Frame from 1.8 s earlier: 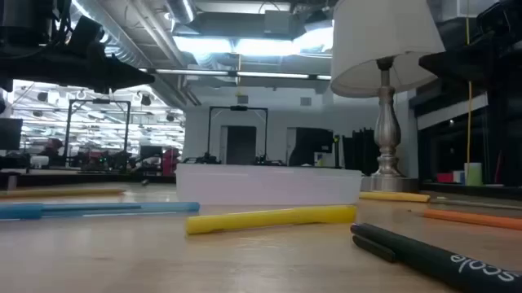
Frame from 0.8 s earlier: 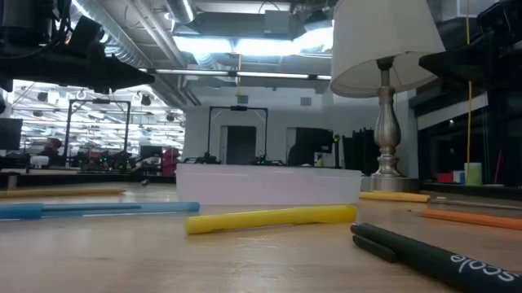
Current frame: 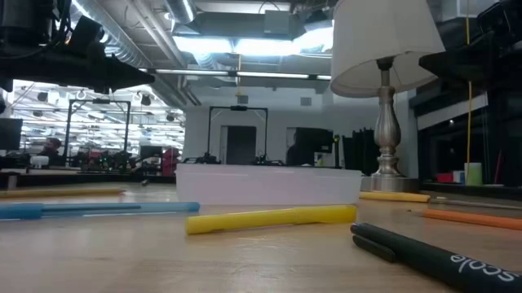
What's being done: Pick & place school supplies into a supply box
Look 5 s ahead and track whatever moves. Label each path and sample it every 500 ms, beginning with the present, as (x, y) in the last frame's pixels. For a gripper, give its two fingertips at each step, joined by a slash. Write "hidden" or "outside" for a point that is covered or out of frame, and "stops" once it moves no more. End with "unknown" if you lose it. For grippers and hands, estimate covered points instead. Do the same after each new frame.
robot's left gripper: (153, 79)/(153, 79) (153, 79)/(153, 79) (153, 79)/(153, 79) (153, 79)/(153, 79) (154, 79)/(154, 79) (154, 83)/(154, 83) (154, 85)/(154, 85) (154, 86)/(154, 86) (153, 81)/(153, 81) (151, 78)/(151, 78) (156, 66)/(156, 66)
robot's right gripper: (423, 60)/(421, 61) (423, 60)/(421, 61) (423, 60)/(421, 61) (423, 60)/(421, 61) (423, 60)/(421, 61) (418, 63)/(418, 63) (413, 68)/(413, 68) (414, 67)/(414, 68) (414, 67)/(413, 68) (421, 58)/(421, 58) (411, 56)/(411, 56)

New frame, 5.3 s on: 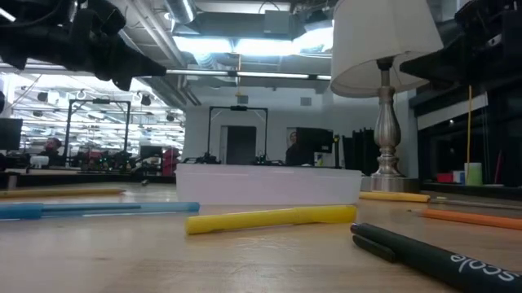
robot's left gripper: (166, 71)/(166, 71) (171, 73)/(171, 73) (165, 82)/(165, 82) (166, 85)/(166, 85) stops
robot's right gripper: (401, 68)/(401, 68) (394, 65)/(394, 65) (379, 102)/(379, 102) (375, 112)/(375, 112) (385, 131)/(388, 134) (384, 144)/(391, 147) (388, 179)/(393, 176) (380, 188)/(387, 186) (373, 188)/(381, 186) (374, 204)/(382, 201) (376, 205)/(381, 203)

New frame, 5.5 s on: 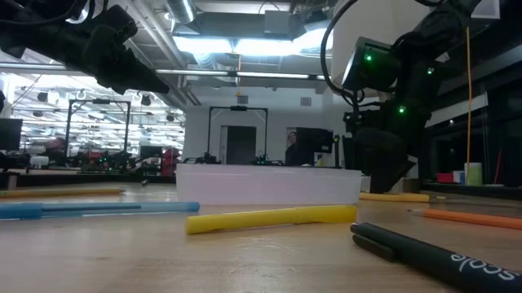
yellow-handled scissors: (420, 199) (421, 171) (412, 127) (398, 82) (364, 55) (332, 46) (275, 40) (254, 78) (251, 108) (249, 133) (247, 149)
robot's right gripper: (378, 205)/(381, 204) (379, 174)/(382, 173) (367, 121)/(369, 123) (372, 72)/(372, 76) (342, 23)/(340, 29) (314, 1)/(311, 8) (250, 7)/(250, 15) (213, 63)/(218, 68) (218, 104)/(223, 107) (212, 121)/(217, 124) (210, 150)/(216, 151)

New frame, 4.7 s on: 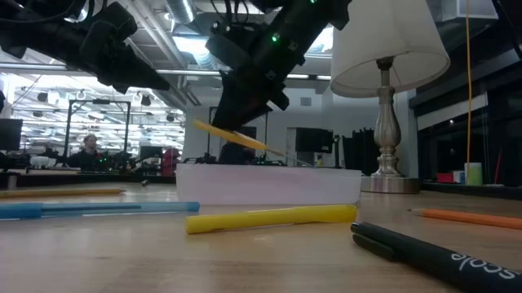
yellow-handled scissors: (249, 142) (246, 154) (243, 163) (246, 165) (249, 166) (250, 167) (254, 183) (255, 194) stops
robot's right gripper: (214, 130)/(220, 132) (209, 154)/(215, 155) (209, 154)/(215, 156) (212, 157)/(219, 158) (216, 159)/(223, 160) (217, 161)/(224, 162) (217, 161)/(223, 162) (215, 160)/(225, 162) (206, 117)/(215, 122) (218, 96)/(227, 97) (208, 109)/(209, 109)

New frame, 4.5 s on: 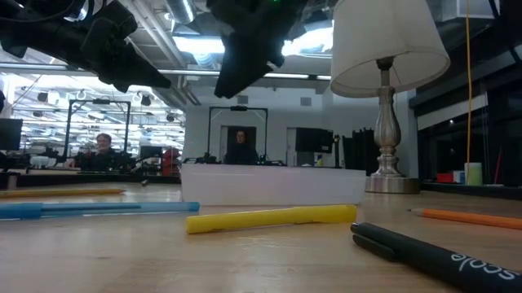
robot's left gripper: (170, 83)/(170, 83) (170, 83)/(170, 83) (170, 83)/(170, 83) (170, 83)/(170, 83) (159, 109)/(159, 109) (120, 122)/(120, 122) (86, 122)/(86, 122) (75, 135)/(75, 135) (68, 150)/(70, 152) (59, 173)/(61, 177) (45, 198)/(46, 202)
robot's right gripper: (218, 96)/(227, 97) (208, 109)/(209, 109) (243, 134)/(243, 133) (298, 85)/(298, 85) (309, 103)/(309, 103) (306, 107)/(307, 108) stops

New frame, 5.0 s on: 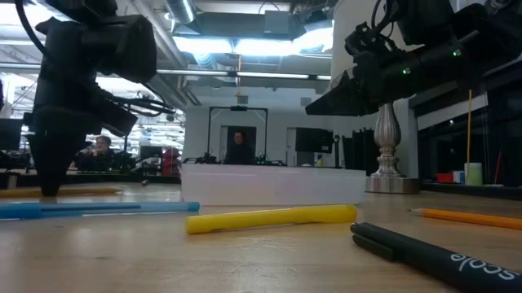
yellow pencil: (57, 192) (57, 192) (96, 157) (136, 122) (173, 97) (208, 87) (243, 77) (248, 106) (252, 129) hidden hidden
robot's left gripper: (45, 198)/(46, 202) (47, 201)/(48, 203) (59, 197)/(59, 197) (128, 136)/(127, 136) (194, 64)/(194, 64) (230, 75)/(230, 74) (251, 70)/(251, 69) (256, 100)/(256, 100) (258, 129)/(258, 129) (272, 127)/(272, 127) (270, 129)/(269, 128)
robot's right gripper: (305, 111)/(306, 111) (305, 111)/(306, 111) (305, 111)/(306, 111) (303, 103)/(303, 104) (301, 93)/(302, 94) (322, 54)/(322, 56) (334, 63)/(334, 64) (335, 67)/(335, 69) (334, 80)/(334, 81) (337, 89)/(337, 90) (337, 90)/(337, 91)

